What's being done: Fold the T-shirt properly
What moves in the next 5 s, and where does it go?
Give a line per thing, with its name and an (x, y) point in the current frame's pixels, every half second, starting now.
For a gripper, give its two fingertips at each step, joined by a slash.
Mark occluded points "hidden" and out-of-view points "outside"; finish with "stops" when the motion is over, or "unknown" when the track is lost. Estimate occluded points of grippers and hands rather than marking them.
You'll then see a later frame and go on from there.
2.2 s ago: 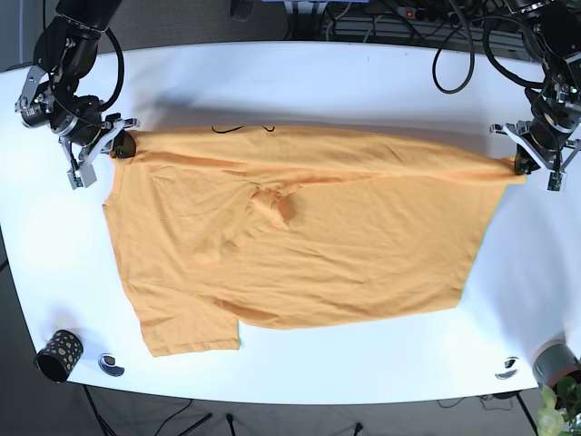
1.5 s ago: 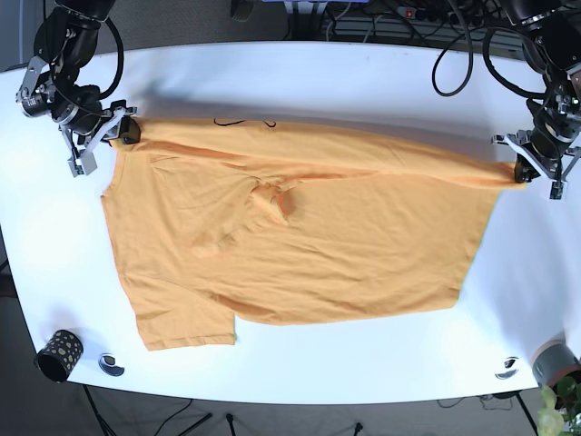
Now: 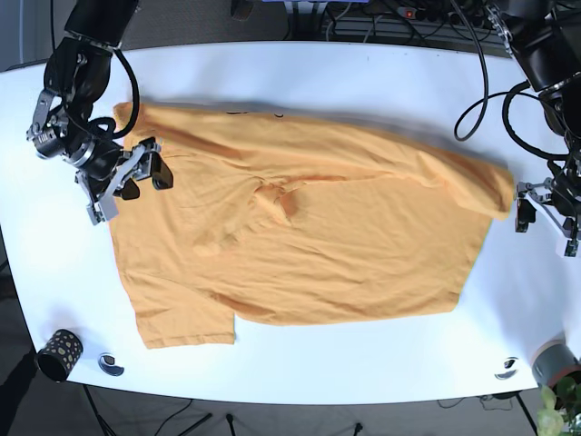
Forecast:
robot's left gripper: (560, 240)/(520, 231) (550, 223)/(510, 212) (540, 209)/(501, 195) (537, 203)/(497, 190) (536, 204)/(496, 191) (536, 204)/(496, 191) (536, 205)/(496, 192) (536, 205)/(496, 191) (533, 211)/(493, 198) (545, 216)/(504, 210) (546, 221)/(505, 215)
robot's right gripper: (166, 184)/(136, 192) (174, 228)/(147, 227) (213, 241)/(187, 242) (224, 249)/(199, 252) (212, 248)/(210, 249) (188, 266)/(186, 267) (174, 268)/(172, 268) (157, 274)/(156, 274) (143, 255)/(105, 255) (113, 186)/(72, 185) (121, 145)/(83, 138)

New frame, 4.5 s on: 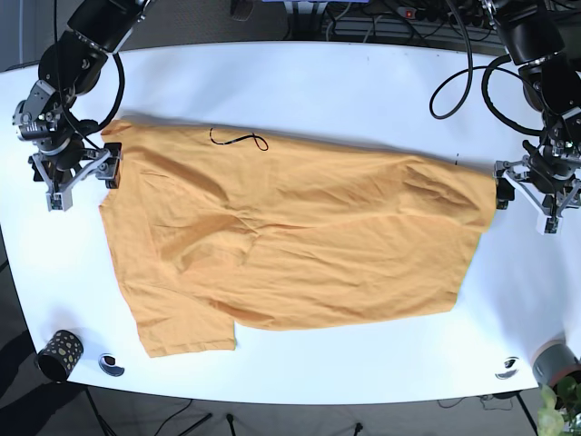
orange T-shirt: (283, 232) (283, 232) (283, 232) (283, 232) (287, 231) (320, 212) (320, 183) (314, 168) stops
robot's left gripper: (545, 216)/(504, 210) (546, 221)/(505, 215) (534, 210)/(494, 206) (519, 202)/(481, 198) (487, 209)/(484, 209) (523, 170)/(521, 170) (528, 129)/(526, 129) (534, 117)/(515, 109) (565, 162)/(528, 157) (554, 210)/(519, 208) (530, 230)/(498, 232)
robot's right gripper: (113, 186)/(72, 185) (121, 145)/(83, 138) (127, 138)/(109, 135) (127, 139)/(123, 139) (126, 141)/(123, 141) (131, 134)/(128, 134) (128, 104)/(125, 104) (130, 77)/(123, 77) (137, 115)/(101, 117) (125, 178)/(92, 177) (129, 248)/(101, 244)

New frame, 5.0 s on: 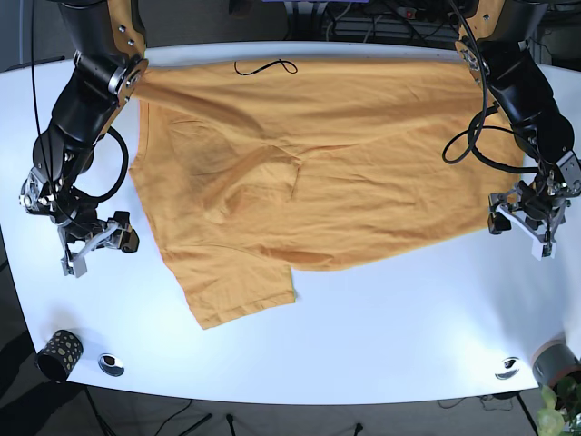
orange T-shirt: (314, 168) (314, 168) (314, 168) (314, 168) (314, 168) (314, 169) (324, 162) (329, 150) (329, 134) (325, 127) (321, 123)
robot's left gripper: (530, 230)/(498, 232) (528, 223)/(496, 225) (531, 218)/(498, 219) (517, 220)/(485, 222) (510, 228)/(480, 231) (494, 231)/(493, 231) (510, 235)/(509, 235) (518, 221)/(517, 221) (516, 206)/(515, 206) (518, 176)/(503, 169) (524, 159)/(508, 149)
robot's right gripper: (129, 248)/(101, 244) (165, 267)/(140, 263) (181, 265)/(156, 260) (183, 260)/(171, 259) (187, 260)/(178, 259) (185, 267)/(184, 267) (174, 273)/(173, 273) (153, 236)/(152, 237) (145, 184)/(144, 185) (147, 141)/(146, 142) (159, 124)/(131, 135)

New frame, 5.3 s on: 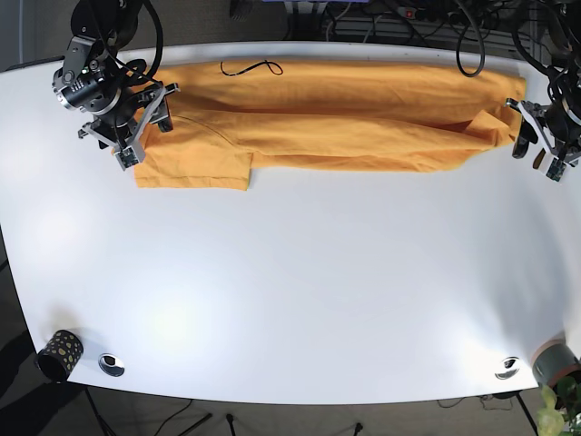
robot's left gripper: (532, 167)/(515, 157) (481, 133)/(465, 121) (481, 129)/(466, 116) (503, 132)/(488, 120) (552, 195)/(537, 182) (500, 161)/(485, 147) (502, 136)/(488, 124) (521, 168)/(506, 158) (566, 221)/(550, 212) (550, 199)/(532, 194) (520, 158)/(502, 152)
robot's right gripper: (165, 131)/(137, 141) (197, 144)/(170, 155) (209, 131)/(186, 138) (213, 133)/(190, 141) (213, 133)/(190, 140) (213, 133)/(190, 140) (214, 134)/(190, 141) (214, 134)/(191, 141) (214, 133)/(191, 140) (207, 147)/(182, 157) (153, 175)/(129, 178)

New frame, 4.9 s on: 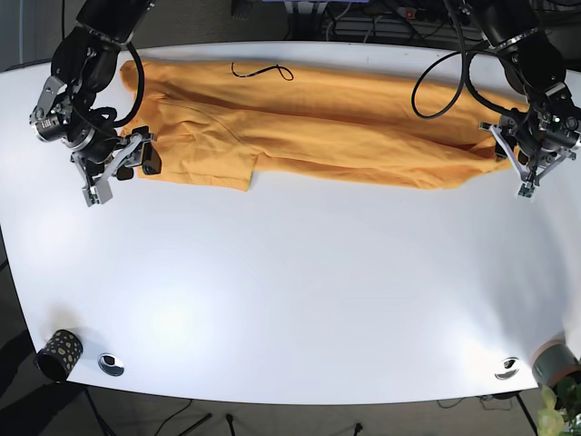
orange T-shirt: (317, 127) (317, 127) (317, 127) (317, 127) (316, 127) (314, 126) (315, 123) (316, 123) (314, 129) (312, 157) (314, 184)
robot's left gripper: (521, 162)/(503, 156) (519, 143)/(502, 137) (521, 134)/(504, 127) (519, 130)/(503, 124) (519, 130)/(502, 124) (518, 130)/(501, 124) (518, 130)/(501, 123) (513, 143)/(496, 136) (508, 152)/(490, 146) (496, 161)/(480, 156) (503, 163)/(487, 161)
robot's right gripper: (154, 173)/(130, 176) (180, 178)/(158, 181) (143, 187)/(120, 188) (160, 174)/(139, 172) (163, 169)/(162, 169) (146, 171)/(145, 171) (142, 128)/(140, 128) (157, 123)/(119, 129) (195, 103)/(158, 117) (204, 165)/(169, 176) (207, 191)/(172, 204)

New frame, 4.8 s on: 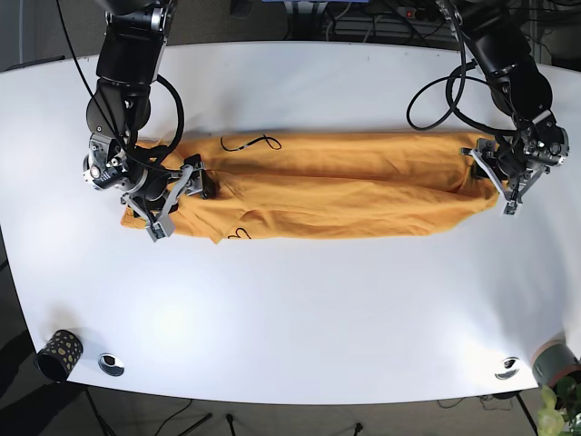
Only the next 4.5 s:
robot's left gripper: (492, 169)/(476, 165) (520, 162)/(492, 163) (536, 187)/(508, 191) (512, 181)/(486, 185) (497, 184)/(483, 186) (492, 206)/(485, 204) (405, 212)/(394, 205) (515, 214)/(483, 212) (526, 179)/(504, 188) (508, 187)/(484, 193)

